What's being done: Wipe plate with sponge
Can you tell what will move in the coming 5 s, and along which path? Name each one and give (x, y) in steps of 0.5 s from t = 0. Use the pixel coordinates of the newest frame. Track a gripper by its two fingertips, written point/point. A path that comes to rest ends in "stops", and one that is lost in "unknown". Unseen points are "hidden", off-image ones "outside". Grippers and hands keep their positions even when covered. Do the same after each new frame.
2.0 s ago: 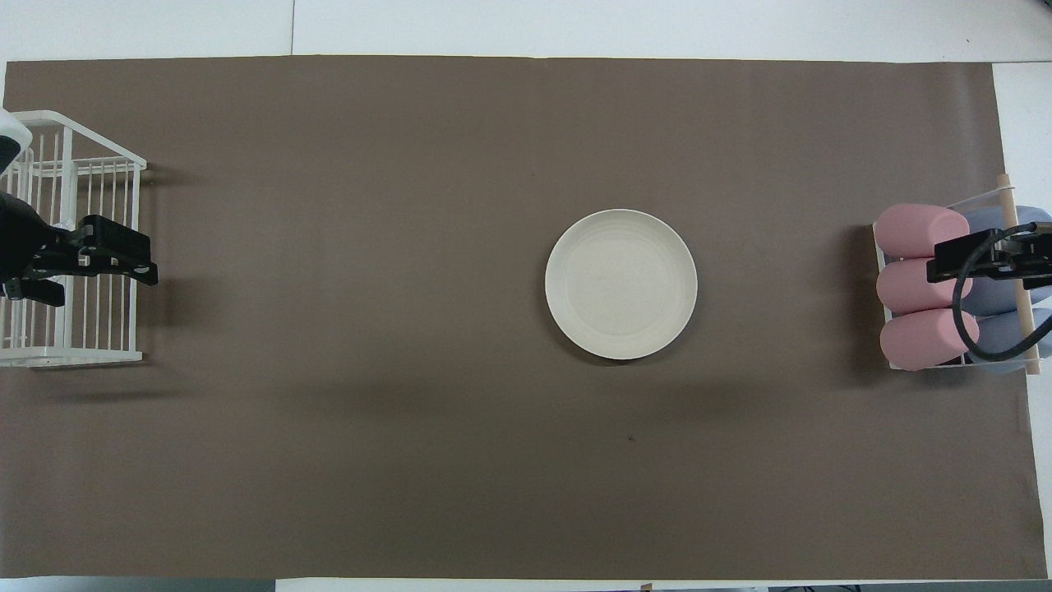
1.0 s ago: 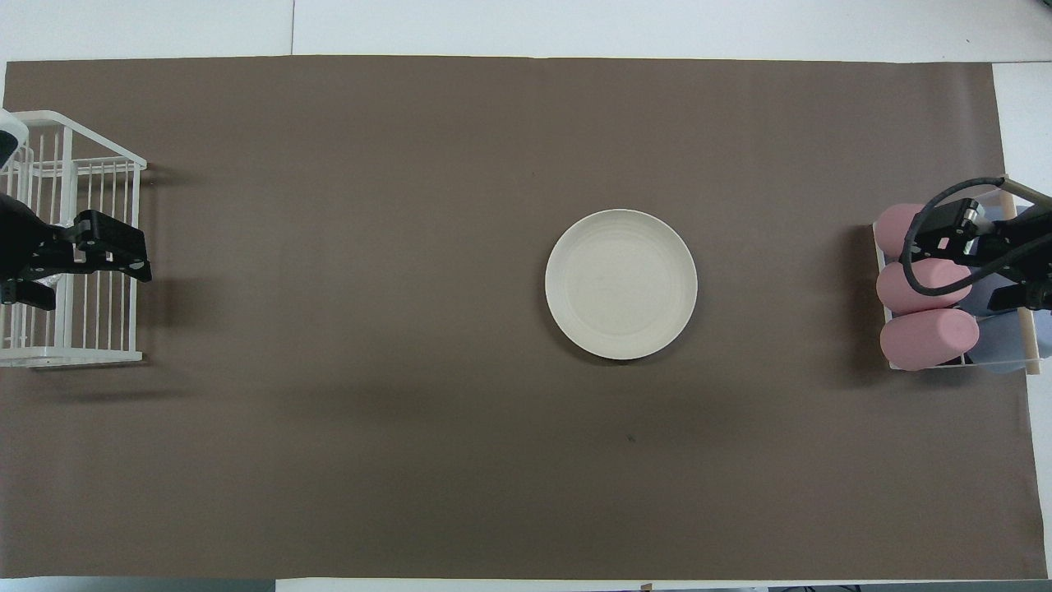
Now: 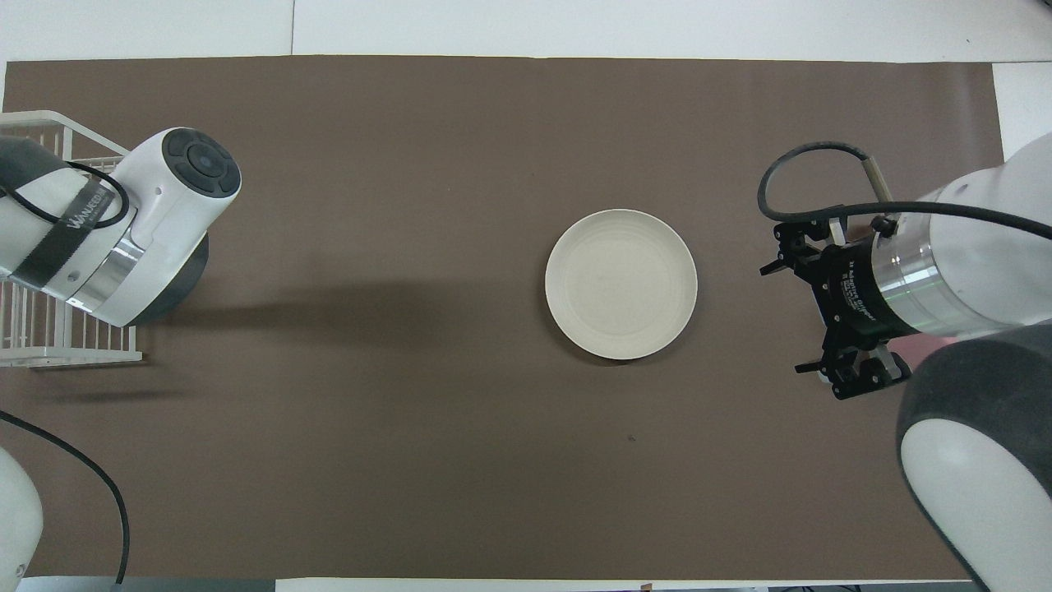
silver mesh sponge: hidden (23, 260) (23, 260) (23, 260) (39, 273) (161, 286) (260, 288) (347, 342) (403, 368) (419, 379) (421, 381)
robot's left gripper: (110, 277)/(24, 259) (100, 268)/(27, 248) (70, 264)/(35, 254) (48, 254)/(44, 253) (48, 252)/(44, 252) (146, 264)/(142, 266) (233, 270)/(232, 273) (315, 331)/(314, 333) (376, 367)/(376, 368) (396, 378)/(396, 379) (396, 381)/(396, 381)
robot's right gripper: (803, 360)/(769, 272) (799, 362)/(768, 273) (781, 367)/(755, 276) (757, 374)/(733, 281) (747, 378)/(727, 284) (666, 384)/(662, 288) (609, 381)/(607, 305) (552, 379)/(551, 289) (501, 406)/(498, 317) (461, 405)/(459, 321) (457, 418)/(453, 336)

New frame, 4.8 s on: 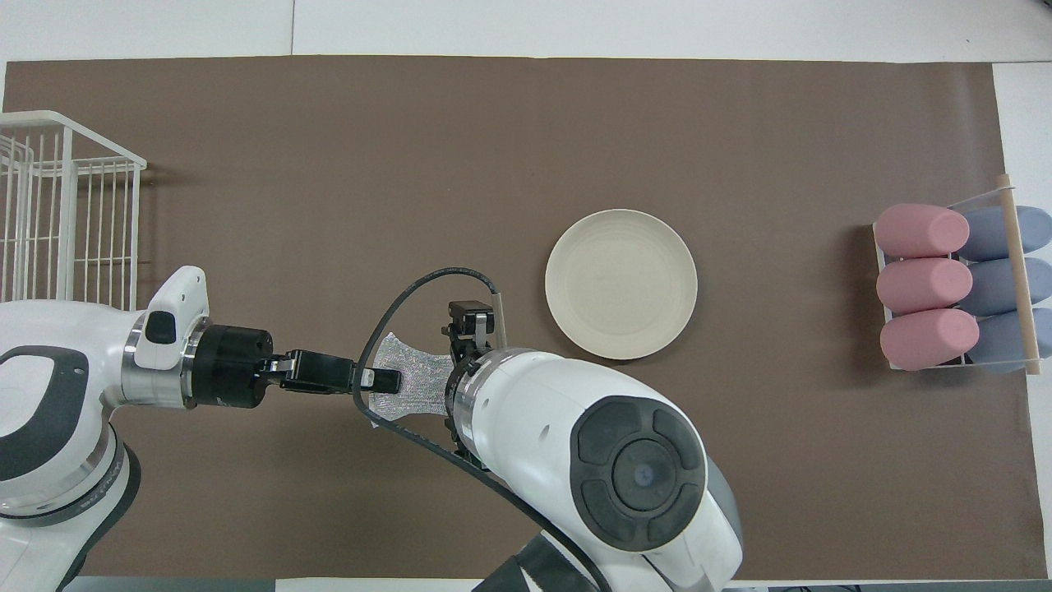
silver mesh sponge: (421, 380) (421, 381) (421, 381) (419, 385) (445, 371) (522, 329) (591, 303) (612, 301) (630, 298) (584, 315) (615, 302)
robot's left gripper: (396, 379)/(396, 380) (396, 382)/(396, 382) (396, 382)/(396, 383) (395, 383)/(395, 383) (395, 383)/(395, 387) (375, 387)/(360, 402) (323, 399)/(285, 406) (230, 393)/(174, 395) (215, 399)/(153, 397) stops
robot's right gripper: (456, 416)/(452, 333) (458, 418)/(454, 337) (455, 418)/(451, 342) (437, 392)/(436, 378) (452, 378)/(451, 369) (533, 326)/(531, 318) (609, 292)/(607, 286) (612, 294)/(610, 289) (648, 281)/(645, 276) (586, 310)/(584, 304) (621, 289)/(618, 284)

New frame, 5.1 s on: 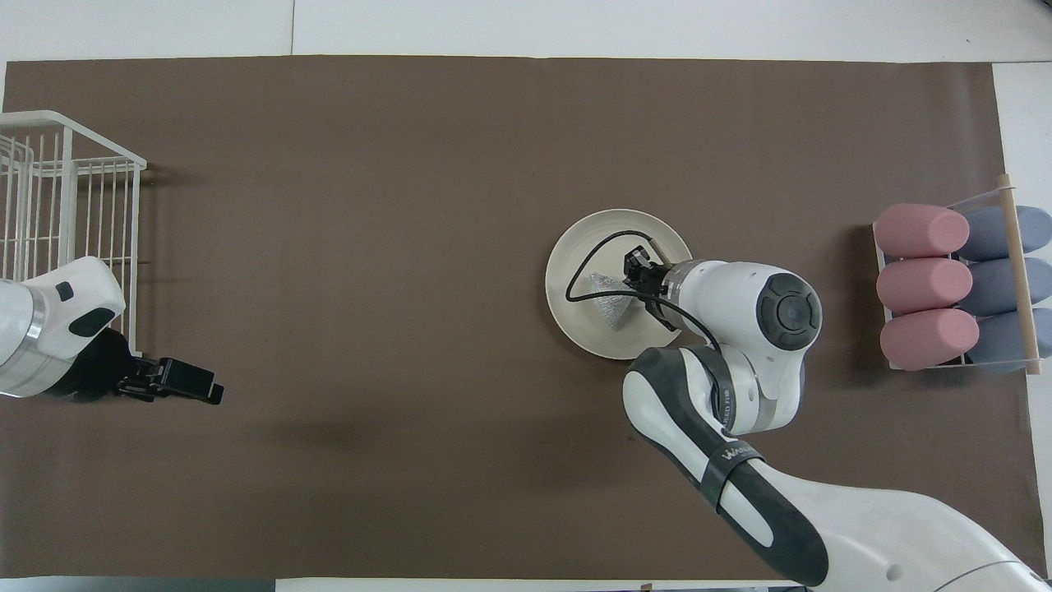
silver mesh sponge: (621, 299) (623, 298) (582, 315) (543, 311) (478, 334) (448, 347) (445, 350) (445, 350) (447, 351) (454, 353) (428, 360)
robot's left gripper: (215, 395)/(152, 394) (215, 394)/(152, 394) (215, 393)/(152, 393) (216, 392)/(152, 395) (276, 365)/(232, 387) (311, 329)/(301, 370) (375, 320)/(371, 359) (418, 308)/(413, 347) (439, 337)/(438, 343) (440, 339)/(439, 342) (413, 341)/(412, 343)
robot's right gripper: (634, 284)/(631, 279) (629, 288)/(627, 283) (597, 305)/(595, 300) (562, 302)/(560, 295) (504, 329)/(502, 320) (475, 354)/(474, 345) (477, 353)/(475, 344) (477, 353)/(475, 344) (477, 353)/(475, 344) (506, 366)/(493, 333) (690, 320)/(627, 266)

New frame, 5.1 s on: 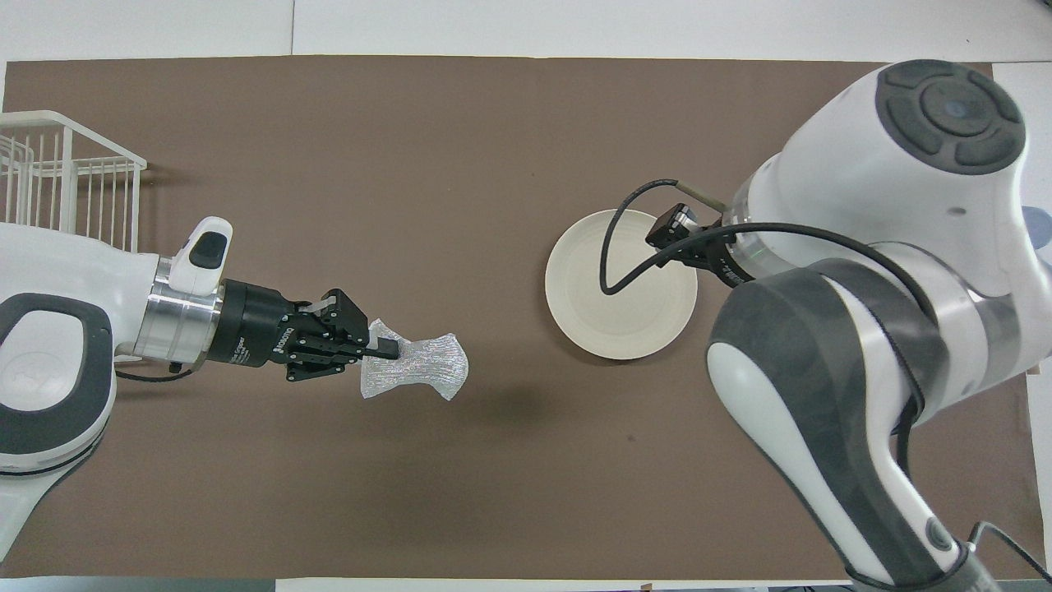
silver mesh sponge: (413, 363) (319, 359) (191, 367) hidden hidden hidden hidden hidden hidden (36, 235) (34, 232)
robot's left gripper: (396, 348)/(395, 351) (305, 342)/(302, 344) (187, 347)/(183, 349) (79, 313)/(74, 313) (8, 227)/(2, 226) (31, 225)/(26, 225) (39, 230)/(34, 230) (72, 227)/(6, 230) (91, 228)/(7, 235) (108, 221)/(15, 245) (74, 282)/outside
robot's right gripper: (732, 305)/(663, 260) (859, 257)/(781, 240) (982, 271)/(896, 267) (1007, 290)/(919, 289) (1009, 278)/(922, 279) (1010, 278)/(922, 279) (1023, 277)/(931, 280) stops

